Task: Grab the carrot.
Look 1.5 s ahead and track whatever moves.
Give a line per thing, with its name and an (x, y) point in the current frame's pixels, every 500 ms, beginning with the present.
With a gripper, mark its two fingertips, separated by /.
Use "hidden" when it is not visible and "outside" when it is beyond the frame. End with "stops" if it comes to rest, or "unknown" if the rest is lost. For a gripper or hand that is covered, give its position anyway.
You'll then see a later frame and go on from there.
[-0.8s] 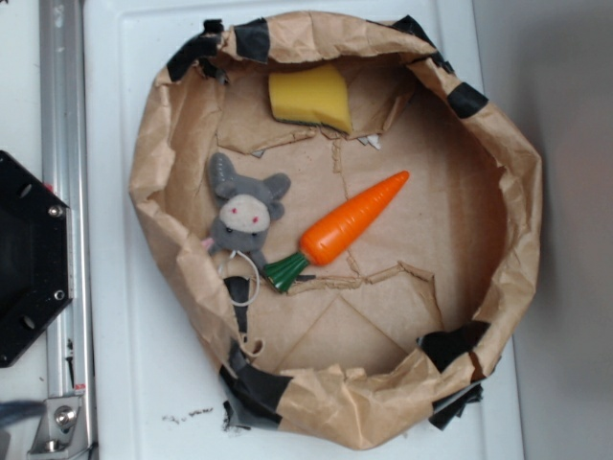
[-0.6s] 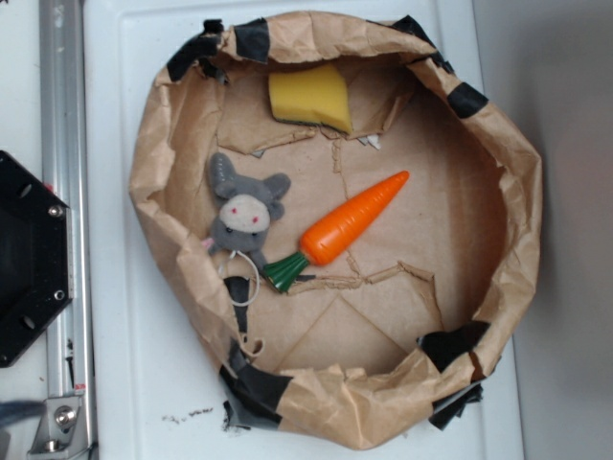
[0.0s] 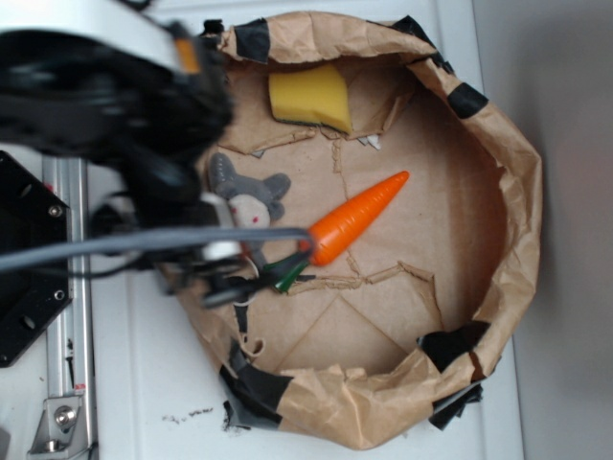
black robot gripper: (172, 280)/(158, 196) (313, 272)/(296, 184) (349, 257)/(328, 198) (351, 255)/(331, 202)

